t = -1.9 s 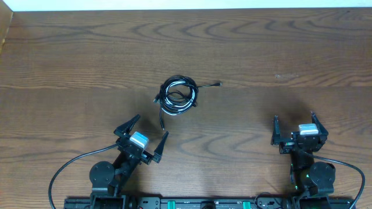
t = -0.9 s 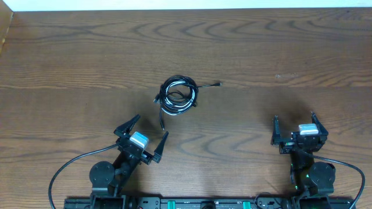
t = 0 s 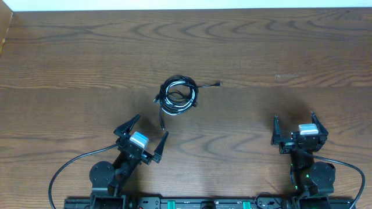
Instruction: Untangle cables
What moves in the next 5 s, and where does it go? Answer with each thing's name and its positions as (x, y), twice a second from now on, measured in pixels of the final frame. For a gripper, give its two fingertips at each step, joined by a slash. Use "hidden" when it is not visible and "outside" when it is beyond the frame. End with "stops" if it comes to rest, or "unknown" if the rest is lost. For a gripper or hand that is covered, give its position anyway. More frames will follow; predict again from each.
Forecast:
robot's left gripper: (141, 116)/(167, 133) (141, 116)/(167, 133) (141, 116)/(167, 133) (141, 116)/(167, 133) (141, 116)/(167, 133) (141, 116)/(167, 133) (141, 116)/(167, 133) (140, 116)/(167, 132) (128, 119)/(159, 136) (126, 117)/(158, 133) (135, 115)/(163, 118)

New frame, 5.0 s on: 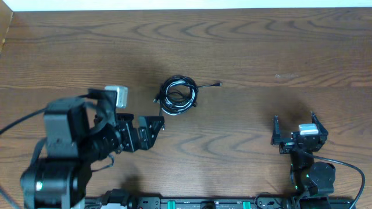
black cable: (179, 95) (179, 95) (179, 95) (179, 95) (179, 95) (179, 95) (181, 99) (184, 106) (183, 112) stops
white cable: (178, 98) (178, 98) (178, 98) (178, 98) (178, 98) (178, 98) (179, 101) (182, 107) (180, 112) (179, 111) hidden
robot's left gripper: (135, 115)/(163, 118) (147, 110)/(158, 109) (155, 113)/(156, 113) (157, 120)/(158, 120) (142, 124)/(161, 116) (156, 105)/(176, 99) (164, 102)/(178, 97) (171, 103)/(172, 103) (164, 100)/(175, 101) (162, 113)/(179, 112) (181, 128)/(195, 127)

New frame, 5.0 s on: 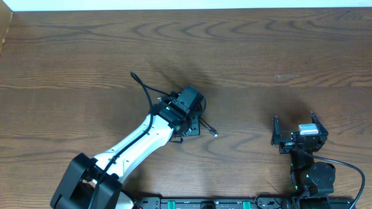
black cable: (181, 111) (181, 111) (181, 111) (181, 111) (181, 111) (182, 111) (184, 111) (184, 111) (186, 110) (190, 107) (191, 105)
white cable: hidden hidden (179, 111) hidden hidden hidden hidden hidden hidden (186, 108) (187, 108)
robot's left gripper: (181, 128)/(195, 127) (185, 128)/(186, 128) (180, 116)/(193, 115) (179, 125)/(194, 124) (177, 129)/(196, 128) (178, 127)/(197, 125) (174, 124)/(200, 122) (177, 123)/(198, 121) (187, 123)/(188, 123) (193, 104)/(194, 103) (192, 100)/(192, 99)

